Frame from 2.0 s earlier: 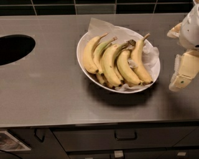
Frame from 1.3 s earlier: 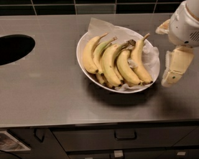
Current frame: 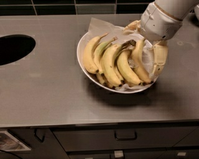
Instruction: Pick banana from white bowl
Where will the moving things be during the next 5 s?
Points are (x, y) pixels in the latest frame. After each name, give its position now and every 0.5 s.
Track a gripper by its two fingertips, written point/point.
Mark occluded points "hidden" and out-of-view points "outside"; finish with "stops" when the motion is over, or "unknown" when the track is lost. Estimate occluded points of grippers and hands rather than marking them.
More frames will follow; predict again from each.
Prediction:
robot gripper: (123, 33)/(151, 77) (112, 31)/(140, 72) (108, 35)/(131, 66) (108, 42)/(122, 61) (111, 46)/(125, 60) (112, 46)/(126, 60) (109, 47)/(124, 60) (103, 46)/(117, 58) (102, 46)/(116, 58) (102, 48)/(116, 60) (102, 50)/(116, 61)

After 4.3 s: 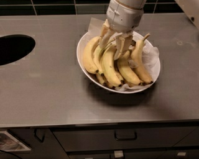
robot gripper: (102, 47)/(116, 59) (102, 49)/(116, 61) (102, 51)/(116, 62) (102, 53)/(116, 63) (103, 54)/(115, 64) stops

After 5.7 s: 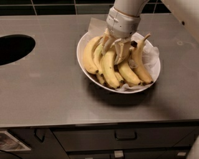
yellow banana with dark stem: (111, 63) (111, 63) (111, 63) (111, 63) (113, 61) (111, 62) (110, 61) (109, 58) (108, 58) (111, 63) (111, 63)
short curved yellow banana: (126, 68) (126, 68) (126, 68) (126, 68) (132, 70) stops
robot gripper: (104, 55)/(116, 64) (104, 55)/(116, 64) (104, 55)/(116, 64) (101, 53)/(116, 64) (98, 48)/(121, 66) (94, 42)/(121, 63) (92, 44)/(113, 58) (94, 44)/(110, 55) (96, 44)/(109, 53) (103, 50)/(117, 63) (105, 53)/(119, 67)

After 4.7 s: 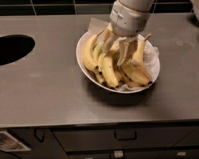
robot gripper: (105, 52)/(119, 65) (105, 54)/(119, 67) (103, 52)/(117, 66) (101, 50)/(114, 62) (102, 50)/(115, 61) (103, 51)/(116, 62) (103, 52)/(116, 63) (103, 52)/(116, 63) (103, 53)/(116, 64) (103, 53)/(116, 64) (104, 53)/(115, 62)

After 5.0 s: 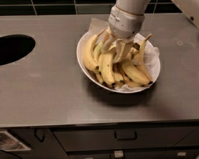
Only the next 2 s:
yellow banana with dark stem: (110, 61) (109, 61) (116, 59) (126, 56) (136, 53)
robot gripper: (104, 53)/(115, 62) (104, 53)/(115, 62) (111, 50)/(121, 60) (120, 47)/(130, 59) (130, 43)/(140, 57)

